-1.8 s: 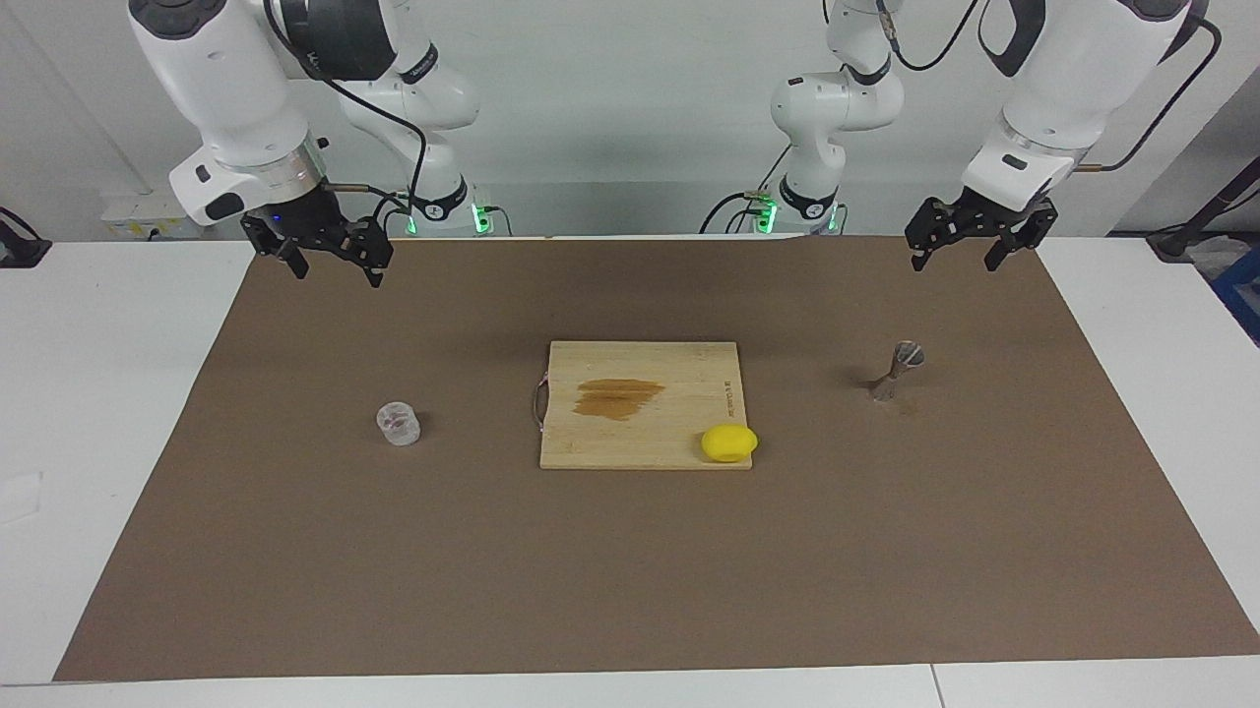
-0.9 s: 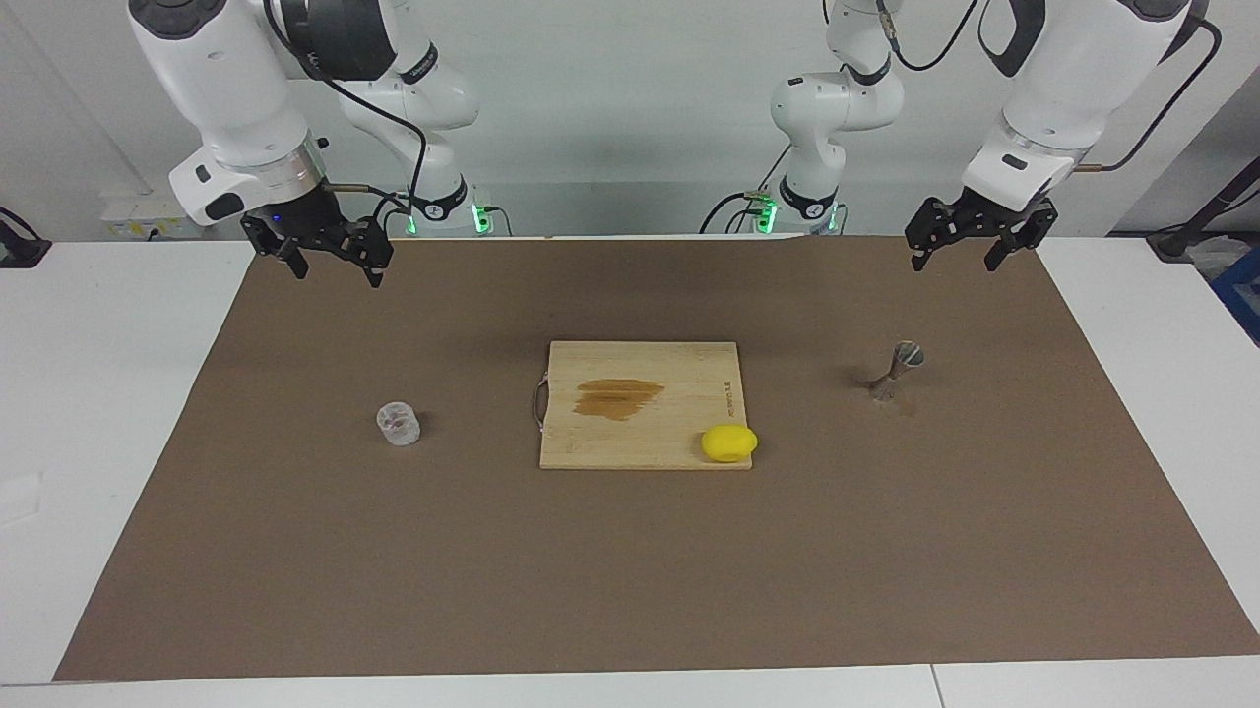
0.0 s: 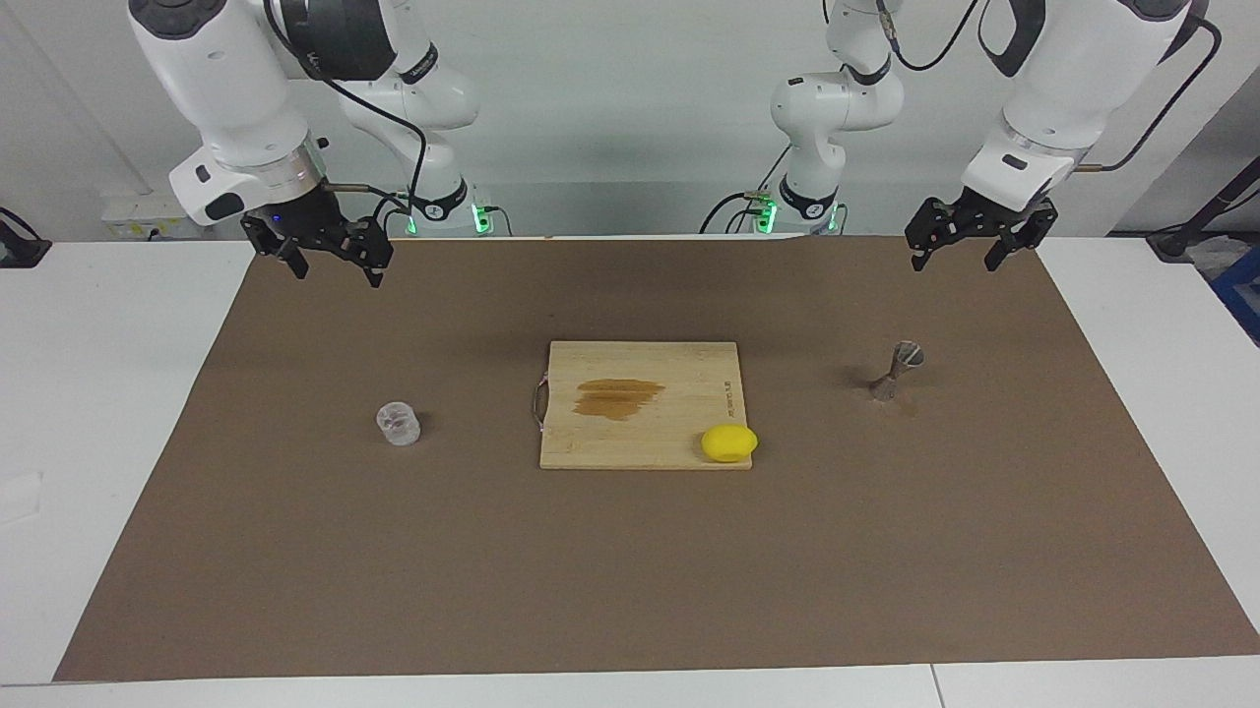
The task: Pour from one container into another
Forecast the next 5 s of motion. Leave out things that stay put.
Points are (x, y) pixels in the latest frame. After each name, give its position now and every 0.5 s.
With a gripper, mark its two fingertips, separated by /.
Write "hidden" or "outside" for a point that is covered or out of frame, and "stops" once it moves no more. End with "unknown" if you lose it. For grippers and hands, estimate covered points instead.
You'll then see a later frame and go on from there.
robot's left gripper: (921, 264)/(989, 264) (922, 279)/(989, 278) (918, 329)/(979, 326) (914, 335)/(974, 332) (906, 332)/(967, 329) (895, 327)/(948, 328) (919, 339)/(972, 359) (943, 347)/(991, 388) (922, 345)/(956, 393) (927, 341)/(950, 392) (936, 319)/(957, 368)

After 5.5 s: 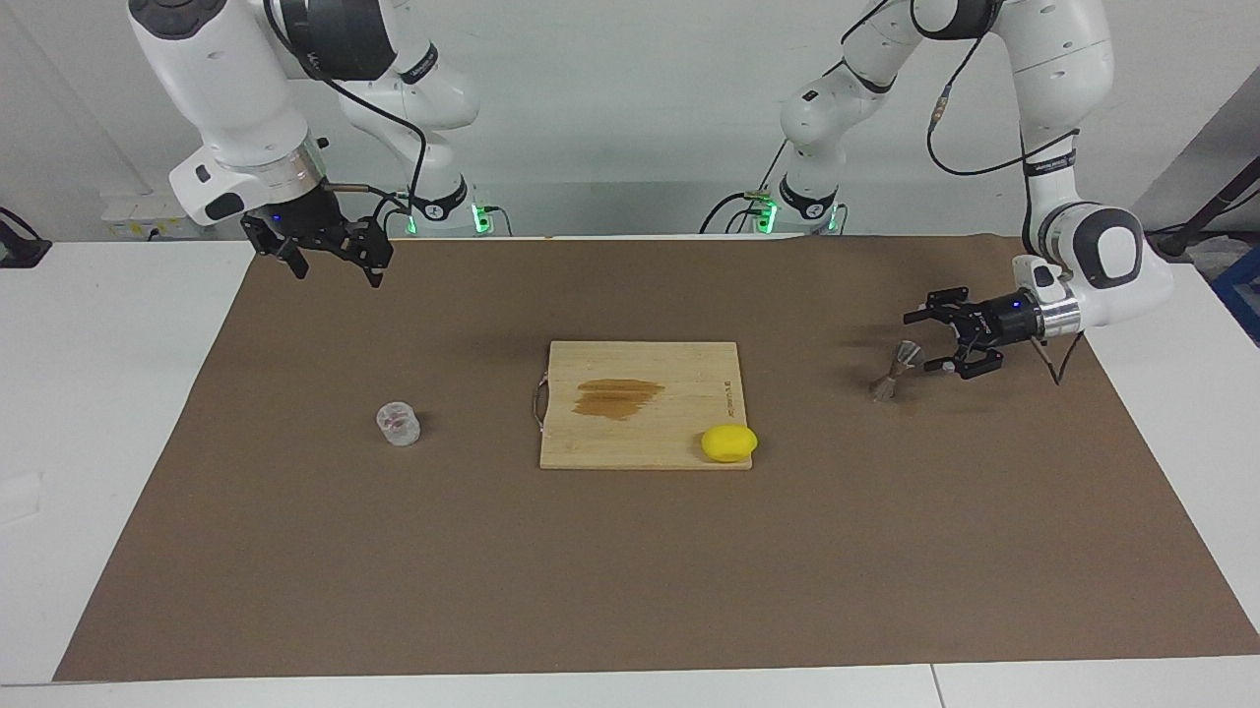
metal jigger: (898, 372) (898, 372) (898, 372) (898, 372) (898, 372) (898, 372) (897, 371) (896, 370) (896, 371) (885, 373) (852, 374)
robot's left gripper: (907, 322)/(927, 366) (898, 328)/(917, 368) (911, 338)/(937, 378) (897, 339)/(923, 382) (891, 332)/(914, 377) (891, 329)/(912, 376) (890, 330)/(910, 374) (890, 338)/(903, 366) (892, 340)/(904, 366) (883, 342)/(894, 368) (852, 343)/(858, 371)

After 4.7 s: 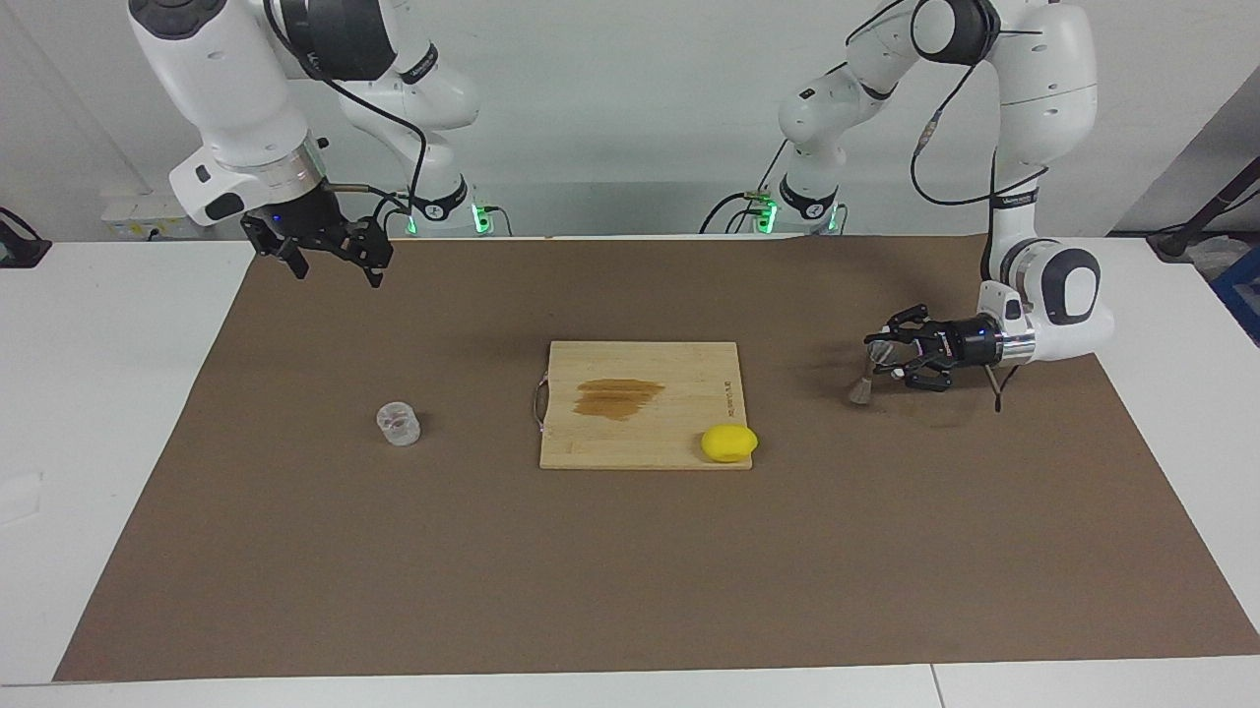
metal jigger: (870, 374) (834, 374) (772, 376) (728, 381) (673, 383) (630, 380) (617, 384) stops
robot's left gripper: (868, 343)/(876, 370) (835, 343)/(840, 372) (774, 350)/(777, 381) (728, 357)/(731, 389) (670, 361)/(673, 393) (626, 357)/(629, 389) (609, 362)/(615, 393) (610, 368)/(617, 397) (607, 364)/(616, 403) (617, 362)/(632, 415) (661, 365)/(677, 419)
robot's right gripper: (306, 273)/(375, 281) (306, 273)/(375, 281) (306, 273)/(375, 281) (306, 273)/(375, 281) (306, 273)/(375, 281) (306, 273)/(375, 281) (306, 273)/(375, 281) (303, 273)/(372, 281) (301, 272)/(370, 281) (283, 270)/(340, 293) (306, 306)/(325, 347)

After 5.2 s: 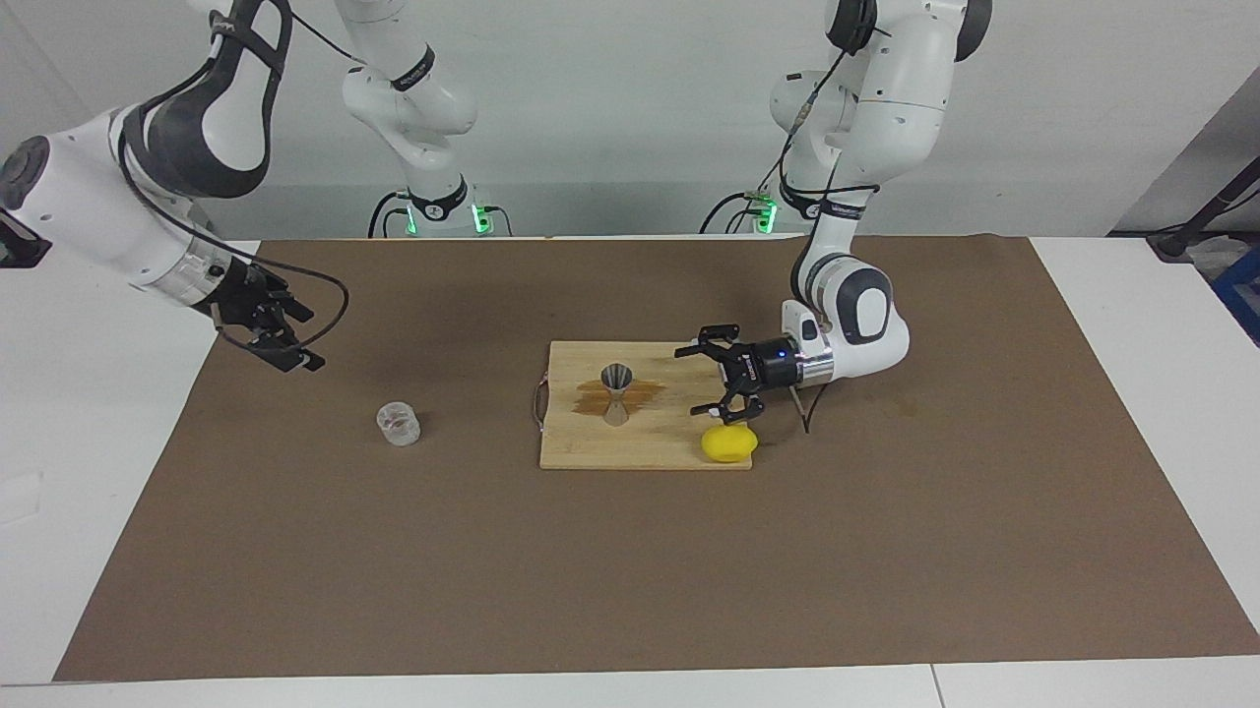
small clear glass: (398, 423) (398, 423) (398, 423) (398, 423) (398, 422) (416, 413) (491, 389) (561, 369) (585, 368) (579, 376) (576, 382)
robot's left gripper: (678, 357)/(694, 411) (740, 339)/(752, 390) (800, 333)/(809, 381) (855, 330)/(856, 376) (900, 308)/(901, 355) (925, 294)/(929, 343) (927, 256)/(944, 308) (926, 242)/(964, 292) (927, 243)/(983, 284) (924, 250)/(990, 274) (940, 256)/(1005, 264)
robot's right gripper: (309, 321)/(319, 365) (333, 366)/(325, 415) (363, 393)/(354, 442) (388, 404)/(381, 451) (405, 405)/(402, 444) (410, 406)/(407, 432) (501, 381)/(502, 407) (563, 364)/(569, 389) (573, 363)/(580, 388) (570, 368)/(579, 393) (571, 375)/(581, 400)

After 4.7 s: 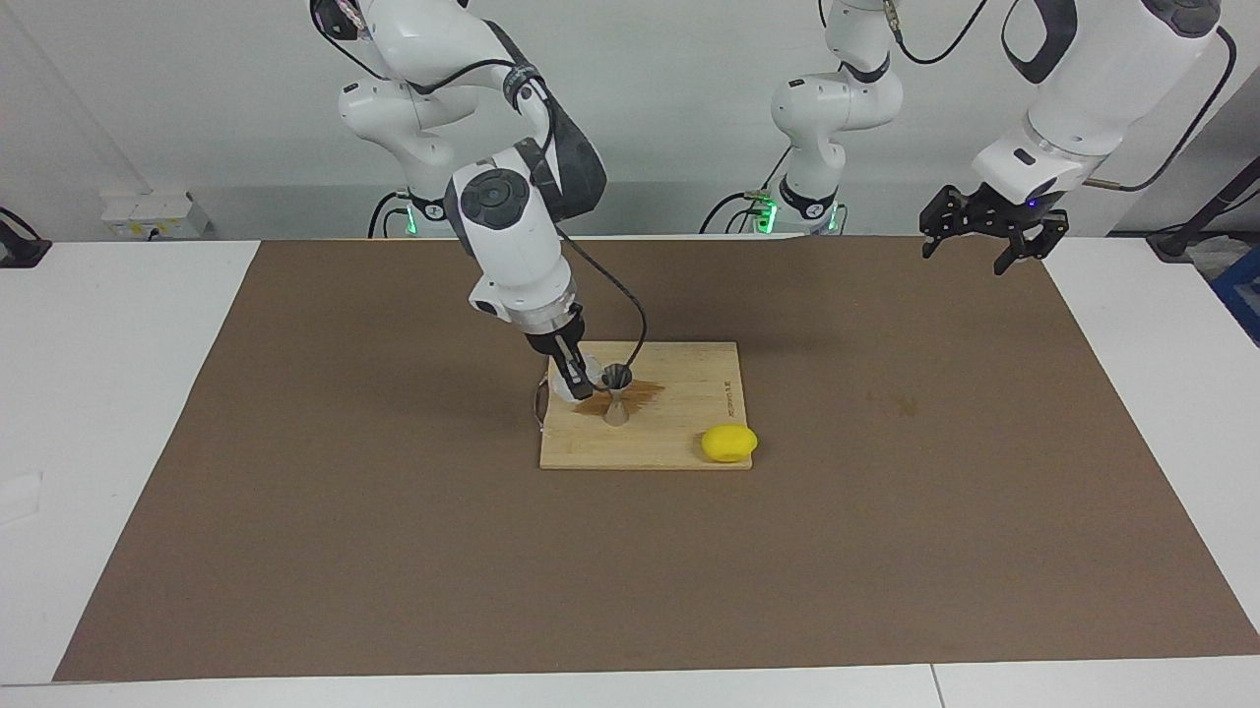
small clear glass: (577, 380) (575, 383) (585, 378) (585, 378) (585, 378) (586, 378) (585, 378) (530, 393) (456, 406) (420, 411) (407, 413)
robot's left gripper: (930, 253)/(997, 267) (943, 256)/(1008, 263) (943, 274)/(1008, 279) (942, 285)/(1008, 290) (945, 293)/(1010, 298) (943, 297)/(1008, 302) (944, 297)/(1009, 302) (943, 297)/(1008, 301) (943, 283)/(1008, 288) (957, 269)/(1021, 272) (957, 268)/(1022, 272)
robot's right gripper: (574, 371)/(584, 395) (574, 374)/(586, 398) (581, 369)/(597, 391) (579, 370)/(596, 392) (581, 370)/(597, 391) (588, 366)/(600, 389) (578, 371)/(585, 397) (529, 388)/(531, 415) (456, 397)/(456, 422) (421, 404)/(420, 428) (394, 391)/(388, 435)

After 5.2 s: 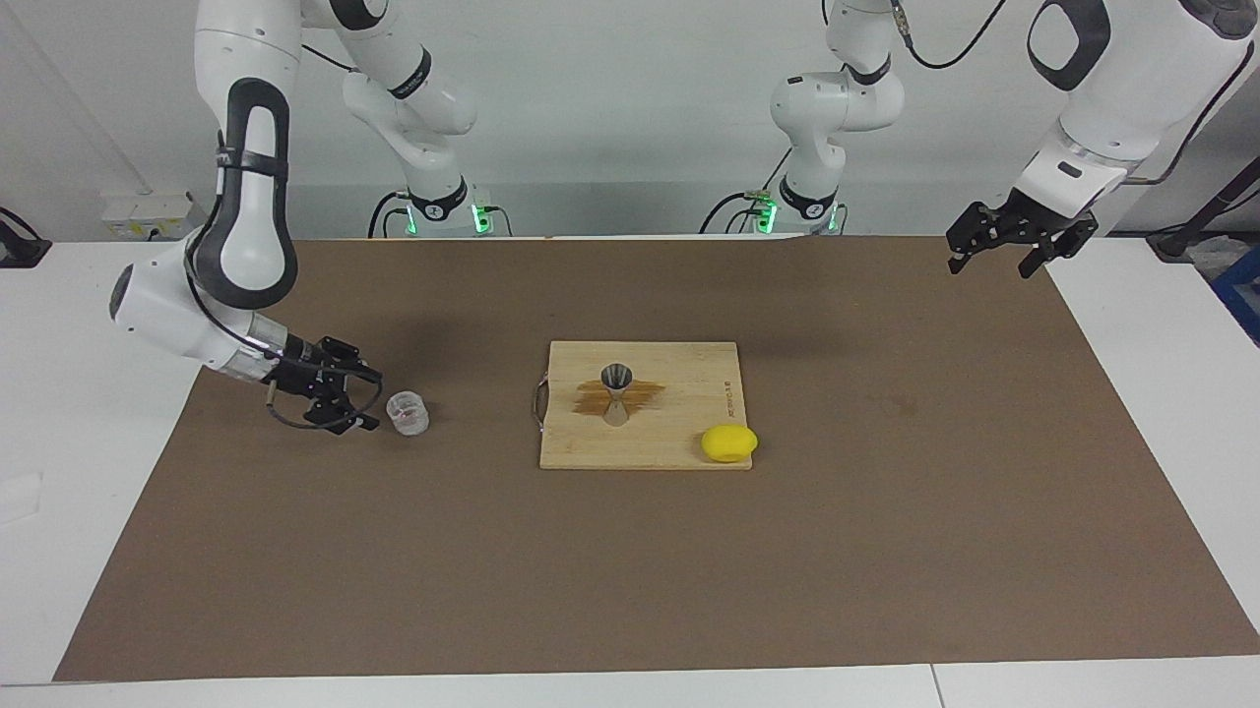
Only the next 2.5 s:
robot's right gripper: (377, 379)/(375, 422) (402, 338)/(438, 367) (366, 325)/(428, 337) (299, 274)/(365, 290) (310, 264)/(375, 279) (315, 264)/(379, 278)

